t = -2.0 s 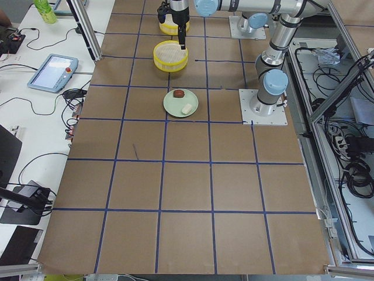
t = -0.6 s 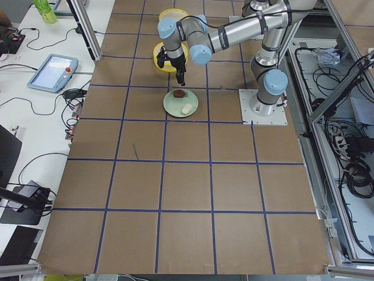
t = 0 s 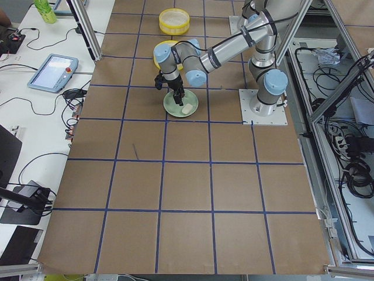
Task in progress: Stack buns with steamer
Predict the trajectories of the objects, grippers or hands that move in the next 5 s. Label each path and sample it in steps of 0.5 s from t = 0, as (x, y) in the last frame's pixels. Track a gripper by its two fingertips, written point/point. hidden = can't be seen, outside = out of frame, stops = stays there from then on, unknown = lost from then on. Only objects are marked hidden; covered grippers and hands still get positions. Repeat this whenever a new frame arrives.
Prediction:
white bun: (187, 109) (187, 109) (185, 105) (178, 93) (173, 82) (173, 73) (172, 63) (172, 57) hidden hidden hidden
yellow steamer tier: (174, 22) (174, 22) (174, 22) (174, 22) (174, 22) (174, 22) (174, 22) (174, 20) (174, 21) (172, 29) (169, 37)
robot's left gripper: (182, 107)/(183, 96) (185, 111)/(186, 101) (189, 110)/(190, 106) (180, 101)/(180, 100) (173, 69)/(173, 68) (173, 49)/(173, 48) (176, 50)/(174, 41) (168, 64)/(169, 53) (171, 86)/(174, 75) (175, 96)/(178, 86) (177, 95)/(178, 90)
robot's right gripper: outside outside outside outside (170, 1)/outside (173, 12)/(172, 6) (176, 16)/(175, 10) (175, 15)/(175, 14) (173, 11)/(173, 10) (170, 17)/(170, 16) (172, 30)/(172, 29)

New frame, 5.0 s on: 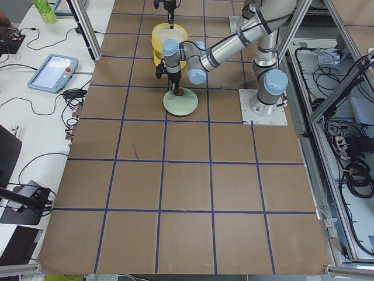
brown bun: (178, 92) (173, 83) (170, 69) (168, 54) (166, 39) (166, 42) (166, 45) (167, 48) (168, 51) (164, 46) (160, 42)
yellow steamer tier: (169, 37) (171, 44) (171, 45) stops
robot's left gripper: (177, 95)/(178, 90) (171, 85)/(171, 83) (166, 62)/(166, 61) (164, 47)/(164, 46) (165, 40)/(165, 39) (164, 41)/(164, 40) (164, 46)/(164, 45) (166, 50)/(165, 41) (169, 50)/(168, 37) (170, 46)/(170, 34) (165, 52)/(165, 40)
robot's right gripper: (172, 30)/(172, 29) (175, 35)/(175, 35) (176, 38)/(176, 37) (175, 38)/(176, 37) (175, 38)/(175, 38) (175, 40)/(175, 39) (172, 38)/(173, 33) (171, 12)/(174, 5) outside stops

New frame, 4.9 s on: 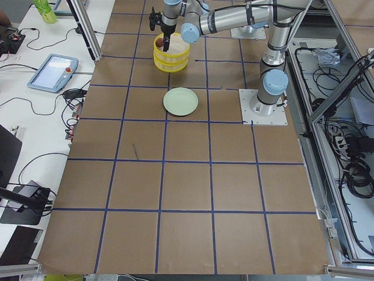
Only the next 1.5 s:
robot's left gripper: (165, 52)/(165, 40) (166, 48)/(168, 35) (177, 46)/(179, 34) (181, 50)/(183, 38)

